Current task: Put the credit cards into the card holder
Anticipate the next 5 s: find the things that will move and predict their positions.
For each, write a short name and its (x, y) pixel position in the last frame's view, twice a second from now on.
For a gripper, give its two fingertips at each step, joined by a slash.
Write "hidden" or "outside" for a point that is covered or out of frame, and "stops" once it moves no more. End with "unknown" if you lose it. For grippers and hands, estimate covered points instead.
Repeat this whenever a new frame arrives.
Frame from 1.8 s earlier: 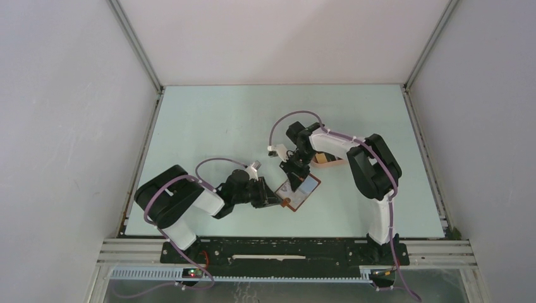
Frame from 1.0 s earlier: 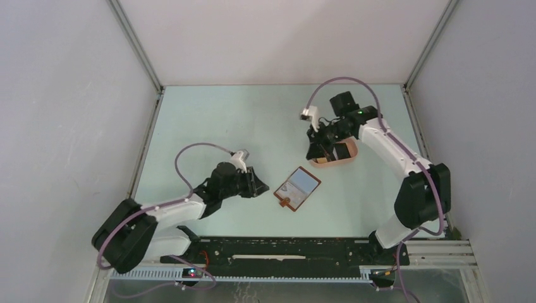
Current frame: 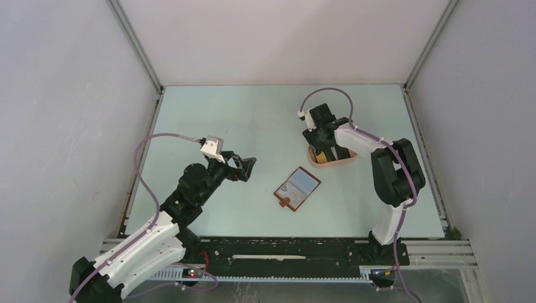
black credit card: (342, 151) (342, 151) (342, 151) (343, 151) (345, 151) (350, 151) stops
robot's left gripper: (234, 152)/(254, 157) (235, 153)/(255, 159) (235, 154)/(256, 159) (236, 154)/(256, 159) (237, 154)/(257, 159) (237, 154)/(257, 159) (238, 154)/(257, 159) (239, 155)/(258, 160) (256, 159)/(271, 165) (260, 160)/(275, 167) (261, 161)/(276, 167)
robot's right gripper: (318, 151)/(326, 146) (322, 150)/(330, 145) (325, 148)/(332, 144) (333, 147)/(337, 144) (340, 147)/(343, 146) (346, 145)/(348, 143) (355, 141)/(357, 140) (359, 144)/(359, 144) (357, 144)/(357, 144) (355, 156)/(359, 155) (359, 153)/(359, 153)

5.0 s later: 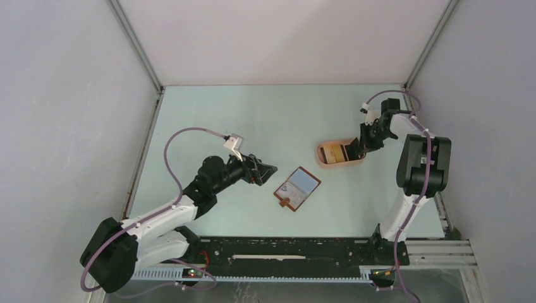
black credit card: (353, 150) (353, 150) (353, 150) (353, 150) (353, 150) (353, 150) (354, 150) (360, 147) (362, 143) (357, 136) (336, 141)
robot's left gripper: (261, 161)/(276, 167) (262, 160)/(276, 167) (262, 160)/(276, 167) (262, 160)/(276, 167) (262, 160)/(276, 167) (262, 161)/(276, 167) (262, 161)/(276, 167) (262, 161)/(276, 167) (262, 161)/(276, 167) (265, 159)/(278, 165) (275, 152)/(283, 156)
robot's right gripper: (359, 153)/(359, 153) (353, 154)/(354, 154) (352, 154)/(354, 155) (355, 152)/(355, 153) (354, 152)/(355, 153) (358, 152)/(358, 153) (359, 151)/(360, 151) (361, 151)/(361, 151) (365, 149)/(365, 149) (364, 138)/(364, 138) (335, 142)/(335, 142)

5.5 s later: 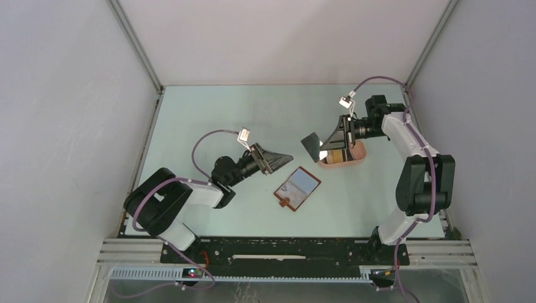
black credit card: (313, 146) (310, 152) (305, 157) (296, 166) (288, 174) (280, 183) (279, 184) (277, 183) (276, 183) (276, 186) (279, 187)
robot's left gripper: (289, 156)/(292, 156) (300, 152)/(301, 152) (300, 152)/(300, 152) (283, 167)/(283, 167) (271, 174)/(271, 174) (271, 181)/(271, 181) (273, 181)/(273, 181) (270, 181)/(270, 181) (267, 181)/(267, 181) (270, 183)/(270, 183) (272, 184)/(272, 184)
robot's right gripper: (320, 148)/(320, 148) (313, 155)/(313, 155) (313, 158)/(312, 158) (319, 153)/(320, 148) (306, 184)/(307, 174) (318, 192)/(317, 179) (315, 190)/(315, 179) (307, 192)/(308, 185) (308, 187)/(310, 177) stops

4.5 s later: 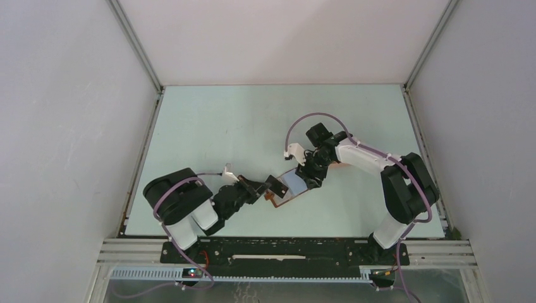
black credit card: (276, 186) (279, 187) (281, 188) (284, 190) (286, 189) (287, 188) (290, 187) stops
robot's left gripper: (270, 183)/(270, 183) (272, 184)/(272, 184) (275, 185)/(275, 185) (277, 187)/(277, 187) (280, 185)/(280, 185) (281, 185)/(281, 185) (283, 183)/(283, 183) (284, 183)/(284, 183) (285, 184)/(285, 184) (287, 182)/(287, 182) (288, 181)/(288, 180)
robot's right gripper: (309, 188)/(311, 178) (309, 188)/(312, 179) (310, 190)/(313, 180) (311, 191)/(314, 182) (311, 190)/(314, 182) (312, 190)/(314, 181) (312, 190)/(314, 181) (312, 190)/(314, 181) (311, 189)/(314, 180) (311, 189)/(314, 180) (302, 187)/(302, 187)

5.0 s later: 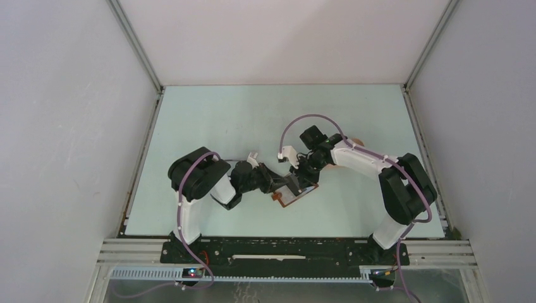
robot's left gripper: (288, 181)/(288, 180) (288, 181)/(289, 179) (288, 180)/(289, 179) (287, 180)/(289, 178) (287, 179)/(289, 177) (284, 181)/(286, 178) (280, 173)/(282, 172) (280, 175)/(281, 175) (281, 179)/(283, 179) stops
robot's right gripper: (300, 188)/(300, 188) (284, 193)/(284, 193) (286, 191)/(286, 191) (291, 184)/(291, 184) (299, 179)/(299, 179) (309, 175)/(309, 175) (310, 178)/(310, 178) (309, 179)/(310, 179) (310, 181)/(312, 179) (308, 181)/(309, 181) (304, 181)/(305, 181)

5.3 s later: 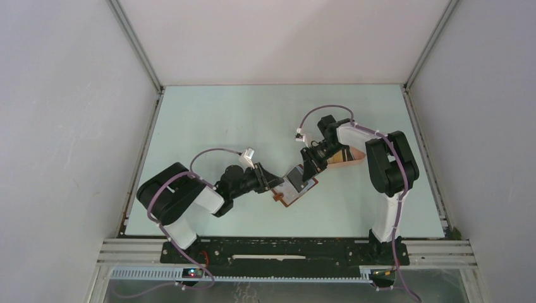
black credit card: (296, 179) (296, 179) (294, 181) (291, 183) (288, 187) (286, 188) (285, 189) stops
robot's left gripper: (281, 180)/(283, 180) (282, 179)/(284, 179) (281, 180)/(283, 180) (277, 185)/(279, 184) (274, 185)/(276, 184) (275, 186)/(277, 185) (275, 194)/(277, 194) (275, 194)/(278, 194) (278, 200)/(280, 200) (278, 194)/(280, 194) (252, 160)/(268, 168)
robot's right gripper: (303, 181)/(304, 181) (300, 183)/(301, 183) (295, 187)/(296, 186) (291, 192)/(293, 190) (288, 198)/(291, 195) (290, 195)/(291, 194) (292, 196)/(292, 195) (292, 196)/(292, 196) (292, 196)/(292, 196) (292, 192)/(293, 192) (310, 156)/(315, 147)

